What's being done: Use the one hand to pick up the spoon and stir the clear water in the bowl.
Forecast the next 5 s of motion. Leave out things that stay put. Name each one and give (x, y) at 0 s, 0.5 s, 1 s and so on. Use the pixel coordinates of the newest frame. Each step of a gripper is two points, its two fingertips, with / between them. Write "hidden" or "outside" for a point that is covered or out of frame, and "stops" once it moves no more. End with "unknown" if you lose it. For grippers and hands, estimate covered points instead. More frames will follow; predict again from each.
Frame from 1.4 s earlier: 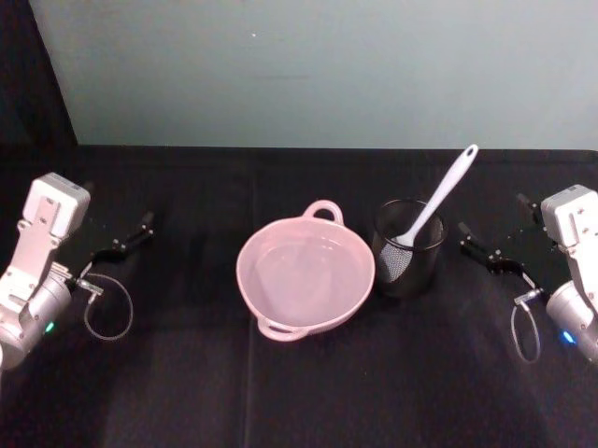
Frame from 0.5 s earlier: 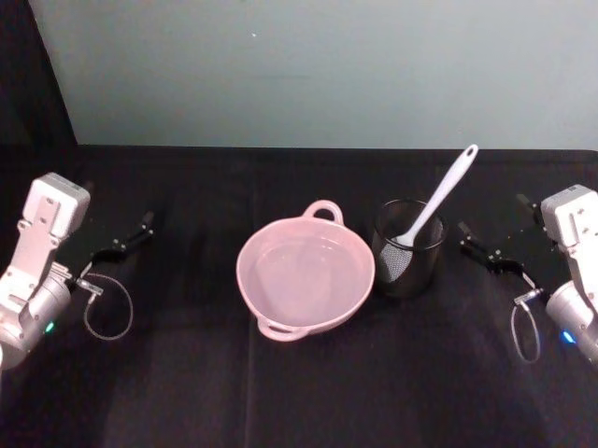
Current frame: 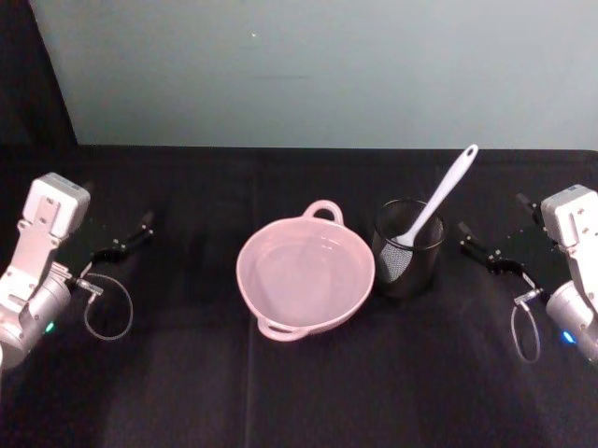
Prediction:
white spatula spoon: (427, 215) (427, 215) (427, 215) (427, 215) (427, 215) (426, 214) (424, 201) (418, 151) (419, 122) (420, 113) (402, 116)
robot's right gripper: (462, 229)/(516, 201) (473, 215)/(531, 190) (450, 180)/(495, 169) (445, 158)/(477, 162) (449, 155)/(472, 161) (457, 156)/(467, 158) (455, 137)/(460, 137) (420, 83)/(426, 79) (425, 41)/(431, 37) stops

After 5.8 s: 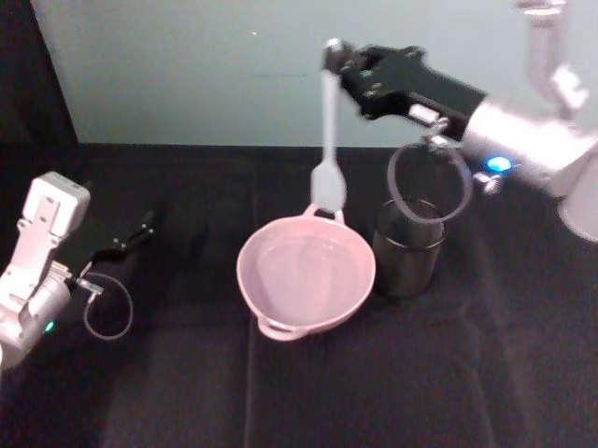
white spatula spoon: (330, 127) (293, 182) (290, 220) (303, 207) (317, 193) (320, 214) (287, 221) (293, 203) (291, 205) (283, 213) (275, 221)
robot's right gripper: (325, 62)/(330, 58) (277, 133)/(281, 128) (274, 165)/(278, 160) (258, 150)/(262, 146) (310, 131)/(315, 127) (327, 158)/(331, 154) (278, 170)/(282, 165) (284, 145)/(288, 142) (331, 146)/(336, 142) (305, 176)/(310, 171) (265, 168)/(269, 163)

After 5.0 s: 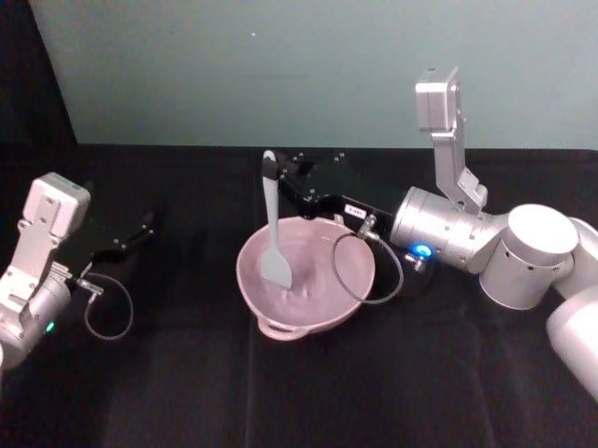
white spatula spoon: (275, 221) (302, 218) (329, 214) (299, 227) (274, 217) (302, 210) (328, 211) (300, 227) (272, 220) (293, 221) (314, 222)
robot's right gripper: (265, 168)/(269, 163) (293, 144)/(297, 140) (335, 153)/(339, 149) (297, 174)/(301, 170) (260, 163)/(264, 158) (292, 142)/(297, 138) (336, 157)/(341, 153) (291, 175)/(295, 171) (258, 161)/(262, 156) (304, 137)/(308, 133) (341, 155)/(345, 151)

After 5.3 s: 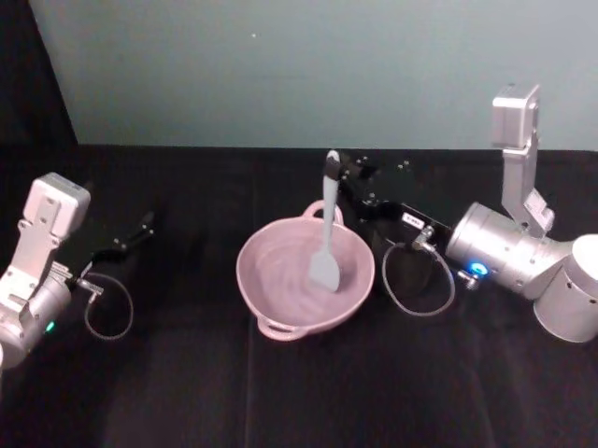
white spatula spoon: (327, 223) (284, 220) (282, 207) (325, 204) (310, 213) (279, 222) (274, 213) (297, 207) (318, 222) (284, 232) (270, 215)
robot's right gripper: (325, 167)/(329, 163) (266, 172)/(270, 168) (268, 148)/(272, 144) (328, 145)/(332, 142) (322, 171)/(327, 167) (264, 179)/(269, 174) (259, 156)/(263, 151) (303, 140)/(308, 137) (324, 164)/(329, 160) (273, 179)/(277, 174) (253, 162)/(258, 158)

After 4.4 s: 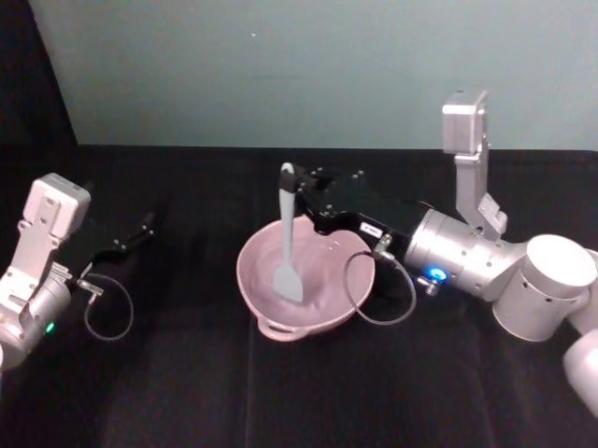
white spatula spoon: (288, 234) (267, 221) (283, 192) (298, 163) (314, 133) (370, 136) (407, 155) (421, 187) (433, 203) (432, 211) (432, 216)
robot's right gripper: (283, 179)/(287, 175) (254, 165)/(258, 161) (263, 148)/(267, 144) (269, 141)/(273, 137) (306, 70)/(311, 64) (381, 40)/(387, 35) (410, 96)/(415, 92) (451, 125)/(456, 124) (475, 142)/(478, 142) (470, 152)/(473, 153) (469, 160)/(480, 163)

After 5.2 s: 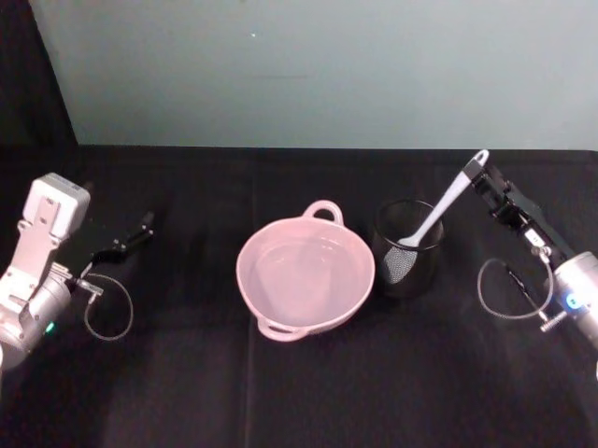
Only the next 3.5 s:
robot's right gripper: (469, 168)/(486, 173) (457, 199)/(490, 199) (462, 276)/(504, 265) (463, 234)/(511, 209) (455, 215)/(504, 191) stops

